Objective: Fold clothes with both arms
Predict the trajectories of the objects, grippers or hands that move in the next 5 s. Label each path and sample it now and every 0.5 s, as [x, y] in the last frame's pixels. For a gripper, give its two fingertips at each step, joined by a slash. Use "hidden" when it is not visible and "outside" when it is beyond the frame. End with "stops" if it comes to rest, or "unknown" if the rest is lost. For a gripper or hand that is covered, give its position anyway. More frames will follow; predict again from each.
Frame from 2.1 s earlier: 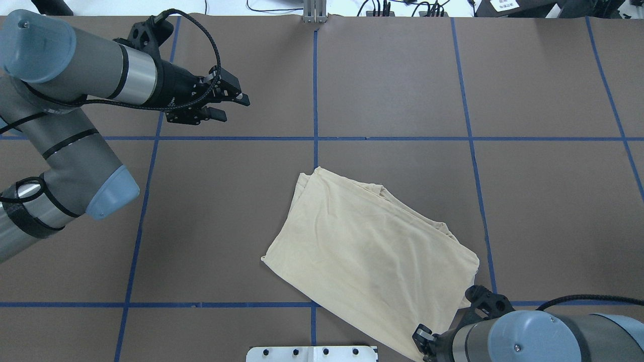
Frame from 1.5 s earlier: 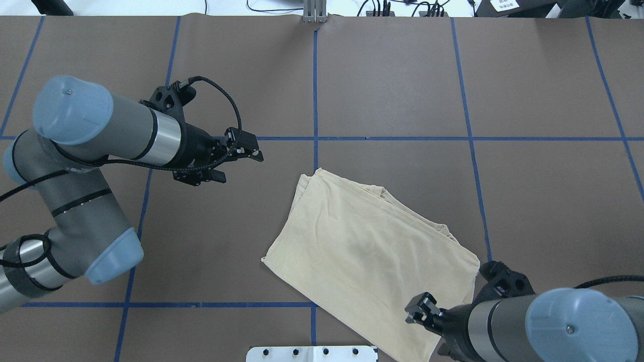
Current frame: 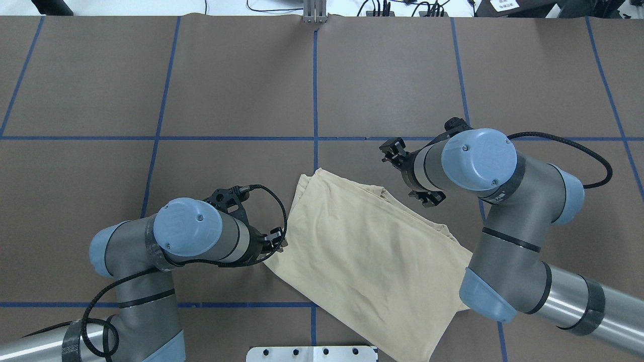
cream shirt: [372, 259] [372, 259] [372, 259] [370, 257] [362, 248] [346, 230] [320, 201] stops
robot's left gripper: [256, 257]/[280, 248] [256, 259]/[278, 250] [259, 260]/[277, 253] [267, 258]/[272, 256] [266, 236]/[267, 235] [264, 163]/[264, 163] [252, 112]/[262, 109] [238, 96]/[259, 88] stops
robot's right gripper: [387, 160]/[411, 191] [387, 160]/[411, 191] [388, 160]/[412, 191] [390, 160]/[414, 191] [392, 159]/[415, 190] [393, 160]/[417, 191] [382, 170]/[406, 200] [353, 217]/[376, 249] [353, 243]/[375, 275] [363, 244]/[385, 276] [367, 249]/[385, 275]

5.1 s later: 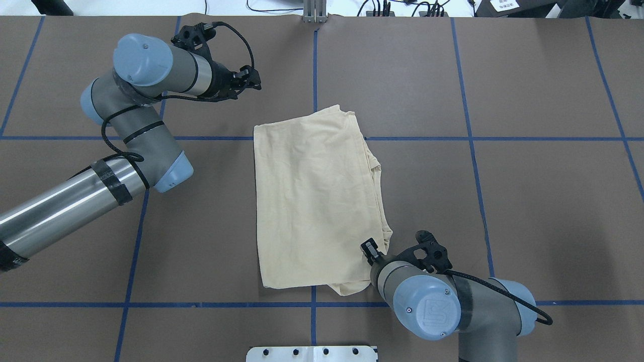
cream shirt: [320, 201] [320, 201] [320, 201] [322, 204] [322, 205] [322, 205] [322, 205] [322, 205] [322, 205] [324, 213] [321, 204]
robot's left gripper: [238, 95]/[260, 87] [238, 95]/[260, 86] [229, 115]/[251, 104] [231, 192]/[250, 174] [245, 270]/[264, 251] [256, 292]/[273, 273] [262, 299]/[278, 282] [266, 296]/[278, 283] [271, 291]/[273, 288] [274, 289]/[275, 289] [270, 258]/[271, 257]
robot's right gripper: [367, 250]/[383, 274] [371, 261]/[372, 263] [372, 259]/[373, 261] [376, 265]/[377, 267] [375, 266]/[376, 268] [375, 266]/[376, 268] [375, 266]/[377, 268] [375, 266]/[377, 268] [376, 266]/[377, 268] [378, 266]/[379, 268] [376, 232]/[377, 234]

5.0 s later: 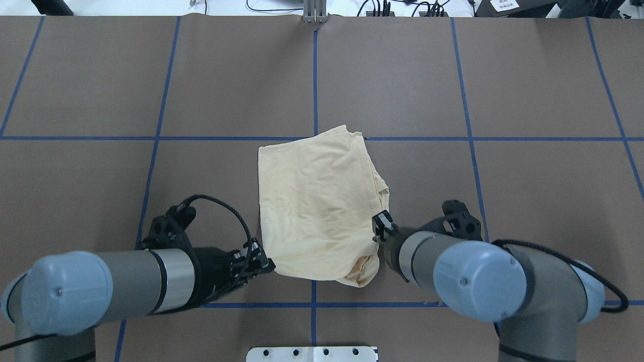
cream shirt: [321, 206] [318, 183] [315, 174] [316, 167] stops
robot's left gripper: [271, 266]/[272, 265] [257, 183]/[258, 182] [252, 143]/[253, 142] [252, 136]/[253, 135] [231, 123]/[248, 110] [215, 120]/[235, 112] [151, 111]/[173, 113] [22, 99]/[43, 110] outside outside outside
robot's right gripper: [378, 239]/[379, 241] [363, 165]/[364, 167] [353, 141]/[355, 143] [351, 118]/[354, 122] [349, 72]/[369, 91] [374, 63]/[402, 85] [454, 59]/[487, 75] [556, 91]/[592, 101] [632, 141]/outside outside outside

